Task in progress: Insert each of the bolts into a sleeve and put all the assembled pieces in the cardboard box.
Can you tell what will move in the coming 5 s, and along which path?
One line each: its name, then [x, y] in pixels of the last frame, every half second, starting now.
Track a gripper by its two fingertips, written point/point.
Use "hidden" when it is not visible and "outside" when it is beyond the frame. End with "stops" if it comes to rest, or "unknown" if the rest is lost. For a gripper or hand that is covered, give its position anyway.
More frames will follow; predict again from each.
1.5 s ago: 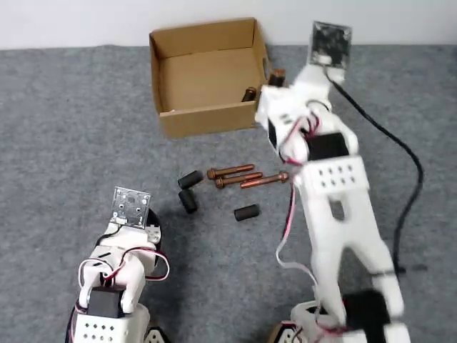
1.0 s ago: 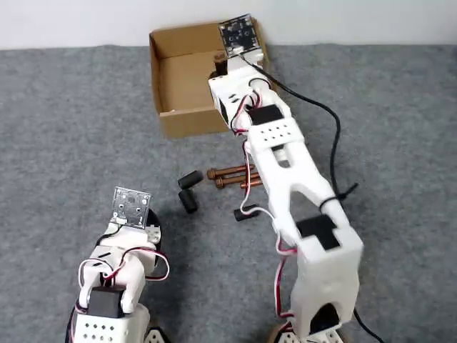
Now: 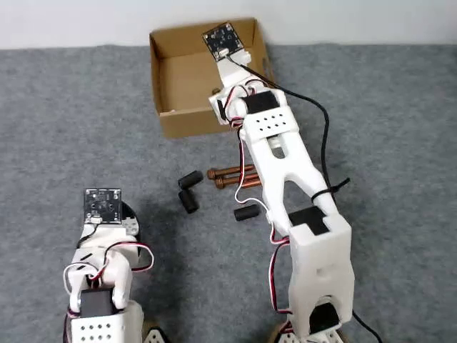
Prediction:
black sleeve: [188, 201] [188, 201] [188, 201] [189, 201] [191, 201] [232, 207] [283, 216] [334, 224] [344, 226] stops
left gripper: [115, 202]/[121, 202] [110, 202]/[116, 202] [104, 201]/[111, 201] [103, 201]/[109, 201] [103, 201]/[110, 201] [117, 201]/[124, 201] [134, 200]/[141, 201] [152, 200]/[158, 201] [183, 189]/[190, 193] [230, 180]/[242, 190] [251, 170]/[264, 183]
right gripper: [216, 106]/[235, 101] [201, 147]/[220, 139] [185, 187]/[205, 178] [181, 204]/[199, 195] [183, 204]/[199, 196] [223, 209]/[239, 205] [273, 216]/[290, 217] [323, 223]/[341, 228] [333, 224]/[352, 230] stops

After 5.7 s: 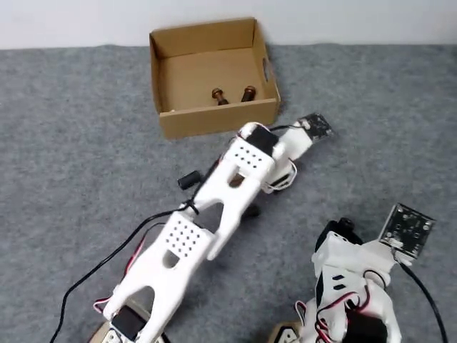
copper bolt: hidden hidden hidden hidden [233, 147] [222, 157] [214, 171] [215, 182] [220, 182] [222, 190] [231, 207]
black sleeve: [346, 227] [346, 227] [346, 227] [331, 226] [308, 224] [270, 223] [242, 219] [233, 216] [230, 221] stops
left gripper: [261, 174]/[269, 188] [264, 175]/[269, 186] [275, 165]/[279, 173] [262, 152]/[267, 159] [230, 144]/[237, 150] [213, 149]/[223, 153] [200, 160]/[214, 163] [202, 172]/[216, 175] [209, 171]/[223, 175] [212, 183]/[226, 187] [220, 203]/[238, 212]
right gripper: [334, 224]/[353, 232] [334, 224]/[353, 232] [334, 224]/[353, 232] [320, 224]/[339, 230] [297, 224]/[316, 227] [261, 226]/[278, 222] [234, 223]/[250, 214] [225, 219]/[241, 207] [222, 224]/[237, 210] [222, 224]/[237, 209] [225, 223]/[241, 207]

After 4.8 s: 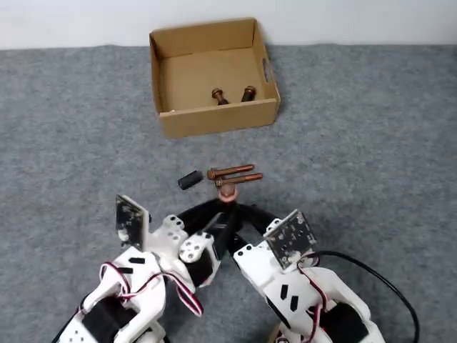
copper bolt: [223, 104] [223, 104] [223, 104] [223, 104] [223, 104] [223, 104] [219, 104] hidden [211, 104] stops
black sleeve: [224, 106] [224, 106] [224, 106] [224, 106] [224, 106] [224, 106] [220, 107] hidden hidden hidden [212, 108]
copper bolt: [229, 202] [234, 214] [270, 197] [299, 161] [280, 125] [249, 88] hidden hidden hidden hidden [226, 101]
black sleeve: [231, 220] [233, 219] [268, 204] [298, 166] hidden hidden hidden hidden hidden hidden [226, 103]
left gripper: [221, 201]/[235, 205] [219, 207]/[243, 222] [176, 186]/[184, 189] [154, 198]/[161, 198] [147, 200]/[154, 200] [145, 201]/[151, 201] [134, 198]/[141, 198] [111, 194]/[118, 194] [99, 192]/[106, 192] stops
right gripper: [224, 224]/[239, 208] [226, 222]/[243, 206] [261, 204]/[281, 194] [286, 163]/[307, 162] [268, 127]/[287, 127] [240, 92]/[257, 92] [226, 92]/[242, 90] [222, 103]/[239, 100] [217, 114]/[236, 108] [221, 140]/[241, 132] [241, 213]/[251, 195]

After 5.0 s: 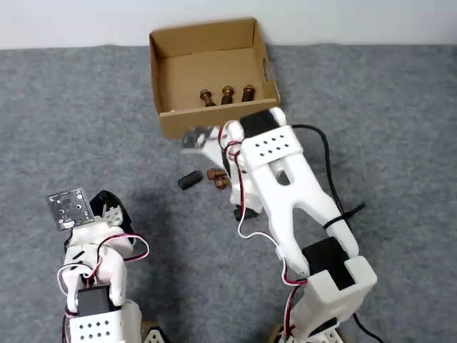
black sleeve: [246, 212] [246, 212] [246, 212] [247, 202] [281, 194] hidden hidden hidden [353, 231] stops
left gripper: [101, 191]/[107, 191] [101, 191]/[108, 191] [101, 191]/[108, 191] [106, 191]/[113, 191] [121, 193]/[128, 193] [148, 195]/[155, 195] [174, 198]/[180, 200] [192, 188]/[200, 192] [212, 174]/[218, 182] [216, 170]/[222, 181] [221, 167]/[226, 181]
right gripper: [241, 213]/[251, 195] [243, 217]/[248, 199] [245, 219]/[245, 203] [244, 208]/[248, 194] [275, 197]/[287, 189] [324, 223]/[339, 224] [334, 242]/[350, 246] [335, 239]/[352, 246] [341, 229]/[359, 237] stops

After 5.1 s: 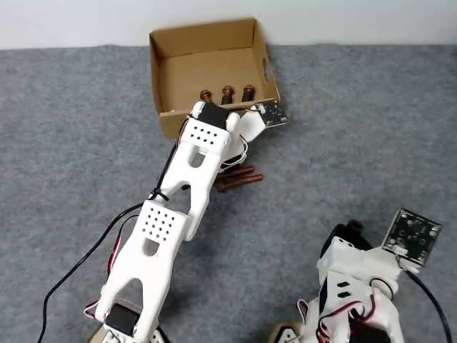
copper bolt: [231, 172] [231, 172] [231, 172] [231, 173] hidden [156, 134] [155, 159] [156, 181] [161, 190] stops
left gripper: [222, 166]/[226, 181] [222, 164]/[226, 179] [223, 166]/[227, 181] [226, 169]/[229, 179] [217, 151]/[222, 158] [176, 141]/[184, 141] [152, 168]/[162, 161] [144, 181]/[159, 178] [131, 176]/[156, 183] [137, 169]/[144, 184] [158, 182]/[159, 199]

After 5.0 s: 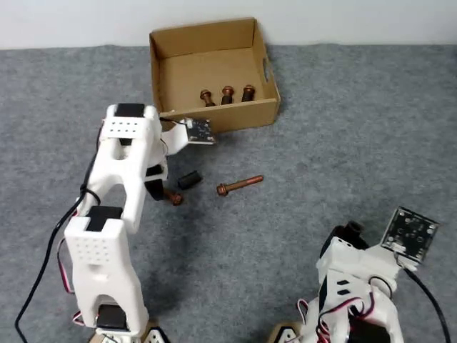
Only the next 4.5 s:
copper bolt: [162, 192] [162, 192] [163, 190] hidden [160, 195] [167, 189] [176, 186] [187, 198] [193, 204] [204, 219]
black sleeve: [353, 230] [353, 230] [353, 230] [340, 225] [301, 220] [251, 228] [211, 234] [210, 233] [211, 233] [216, 229]
left gripper: [158, 182]/[159, 199] [171, 186]/[169, 200] [169, 186]/[170, 195] [160, 183]/[168, 189] [155, 183]/[168, 186] [156, 180]/[172, 182] [160, 179]/[179, 181] [174, 187]/[191, 188] [180, 194]/[197, 195] [191, 210]/[208, 213]
right gripper: [340, 228]/[358, 237] [340, 228]/[358, 237] [340, 228]/[358, 237] [328, 224]/[347, 230] [290, 221]/[309, 222] [242, 231]/[259, 226] [203, 239]/[219, 228] [202, 238]/[218, 226] [202, 239]/[218, 226] [208, 236]/[222, 222]

